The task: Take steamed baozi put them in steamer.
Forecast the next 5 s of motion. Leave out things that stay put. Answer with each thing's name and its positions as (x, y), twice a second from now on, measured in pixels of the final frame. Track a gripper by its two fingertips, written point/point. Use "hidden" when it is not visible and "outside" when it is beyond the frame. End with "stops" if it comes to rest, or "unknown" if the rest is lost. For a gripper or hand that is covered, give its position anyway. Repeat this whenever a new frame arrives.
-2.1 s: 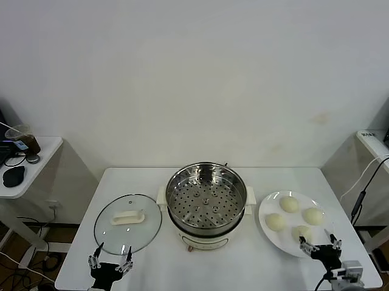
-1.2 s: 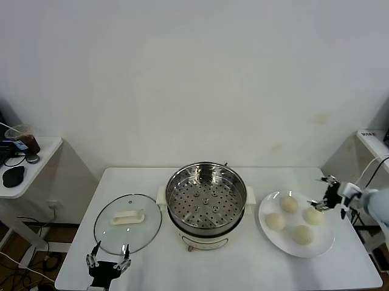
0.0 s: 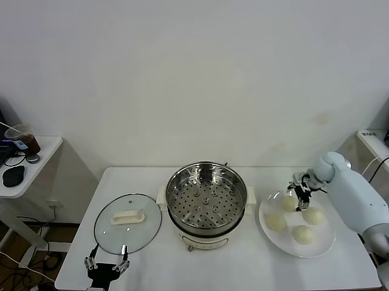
white steamed baozi: (289, 204) (289, 204) (290, 203) (287, 193) (264, 177) (220, 168) (208, 177) (208, 181) (204, 180) stops
robot's left gripper: (99, 244)/(126, 246) (99, 243)/(126, 245) (100, 244)/(127, 247) (101, 241)/(128, 244) (99, 235)/(126, 237) stops
robot's right gripper: (287, 194)/(294, 213) (286, 194)/(292, 211) (288, 199)/(292, 210) (289, 192)/(292, 200) (252, 155)/(256, 164) (208, 164)/(217, 170) (203, 178)/(213, 181) (203, 181)/(213, 182) (196, 179)/(211, 182) (194, 171)/(215, 177) (225, 142)/(240, 162)

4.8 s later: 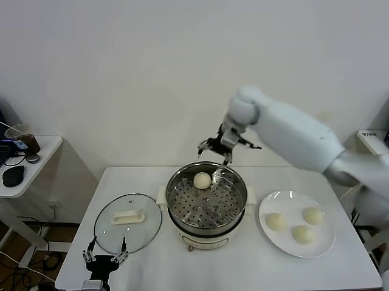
white steamed baozi: (275, 221) (275, 221) (275, 221) (275, 221) (275, 221) (275, 221) (278, 217) (268, 191) (226, 182) (191, 192) (184, 196)
robot's left gripper: (97, 237)/(124, 238) (95, 239)/(123, 240) (91, 243)/(119, 244) (87, 245)/(115, 246) (88, 244)/(116, 245) (89, 244)/(117, 245) (94, 242)/(122, 242) (96, 232)/(124, 233) (96, 230)/(123, 230) stops
robot's right gripper: (204, 151)/(224, 165) (262, 163)/(271, 185) (283, 198)/(290, 220) (274, 206)/(280, 227) (272, 212)/(279, 232) (274, 215)/(278, 231) (279, 213)/(281, 224) (268, 185)/(271, 196) (223, 178)/(225, 189) (193, 189)/(195, 201) (185, 190)/(187, 206)

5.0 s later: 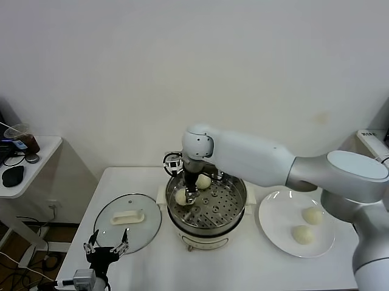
white steamed baozi: (303, 235) (303, 235) (303, 235) (303, 235) (303, 235) (303, 235) (302, 234) (302, 233) (297, 215) (260, 197) (222, 187)
robot's left gripper: (98, 229)/(125, 229) (98, 230)/(125, 229) (93, 233)/(121, 233) (94, 241)/(122, 240) (92, 244)/(120, 243) (92, 245)/(120, 244) (94, 245)/(121, 244) (94, 243)/(121, 243) (95, 240)/(123, 239) (92, 239)/(120, 238) (91, 239)/(119, 238)
robot's right gripper: (185, 190)/(187, 206) (189, 179)/(193, 200) (253, 166)/(260, 188) (305, 203)/(315, 227) (304, 217)/(315, 239) (299, 223)/(310, 244) (299, 225)/(309, 246) (300, 228)/(306, 240) (297, 213)/(301, 223) (254, 170)/(259, 179) (216, 187)/(226, 193)

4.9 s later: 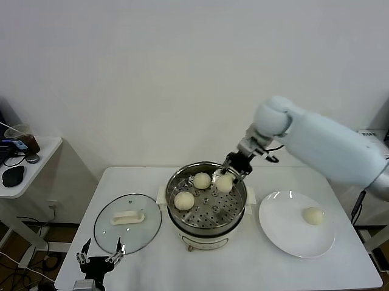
white steamed baozi: (225, 182) (211, 204) (205, 215) (203, 219) stops
robot's left gripper: (90, 239)/(119, 238) (91, 239)/(119, 238) (90, 237)/(119, 236) (90, 237)/(119, 236) (91, 236)/(119, 235) (89, 235)/(118, 234) (88, 242)/(115, 240) (84, 246)/(112, 244) stops
robot's right gripper: (220, 181)/(229, 189) (204, 202)/(215, 205) (197, 216)/(209, 216) (193, 221)/(212, 222) (200, 193)/(225, 202) (265, 157)/(275, 179) (310, 187)/(317, 208) (314, 202)/(322, 222) (309, 206)/(318, 226) (309, 207)/(319, 226) (309, 208)/(316, 225)

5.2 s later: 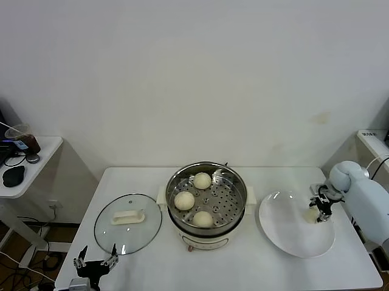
white steamed baozi: (313, 215) (306, 196) (249, 164) (223, 182) (224, 193) stops
robot's left gripper: (87, 245)/(114, 243) (84, 243)/(111, 241) (85, 236)/(113, 234) (87, 235)/(114, 232) (87, 234)/(115, 231) (86, 234)/(114, 232) (87, 231)/(116, 230) (87, 225)/(116, 224) (77, 209)/(106, 213) (109, 209)/(117, 220) (118, 206)/(121, 220)
robot's right gripper: (310, 210)/(315, 222) (302, 192)/(306, 202) (246, 161)/(249, 172) (223, 180)/(226, 190) (223, 191)/(227, 201) (220, 182)/(226, 202) (225, 143)/(223, 166) (275, 104)/(256, 118) (312, 166)/(290, 166) (320, 198)/(297, 194) (319, 204)/(297, 199)

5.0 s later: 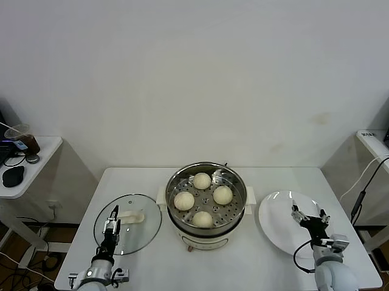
glass lid with white handle: (128, 224) (128, 224) (127, 223) (124, 220) (116, 220) (110, 217) (109, 208) (134, 198) (188, 188) (207, 191) (210, 194)
robot's left gripper: (118, 206)/(121, 220) (119, 203)/(121, 217) (117, 196)/(120, 210) (115, 196)/(118, 207) (109, 202)/(110, 205) (96, 196)/(97, 198) (93, 187)/(94, 189) (119, 176)/(120, 178) (177, 163)/(178, 165) (201, 163)/(202, 165) (203, 168)/(203, 170)
robot's right gripper: (319, 204)/(297, 199) (320, 206)/(298, 201) (323, 208)/(300, 203) (324, 210)/(301, 205) (320, 209)/(297, 204) (314, 206)/(292, 201) (314, 213)/(291, 209) (315, 219)/(292, 215) (319, 224)/(294, 220) stops

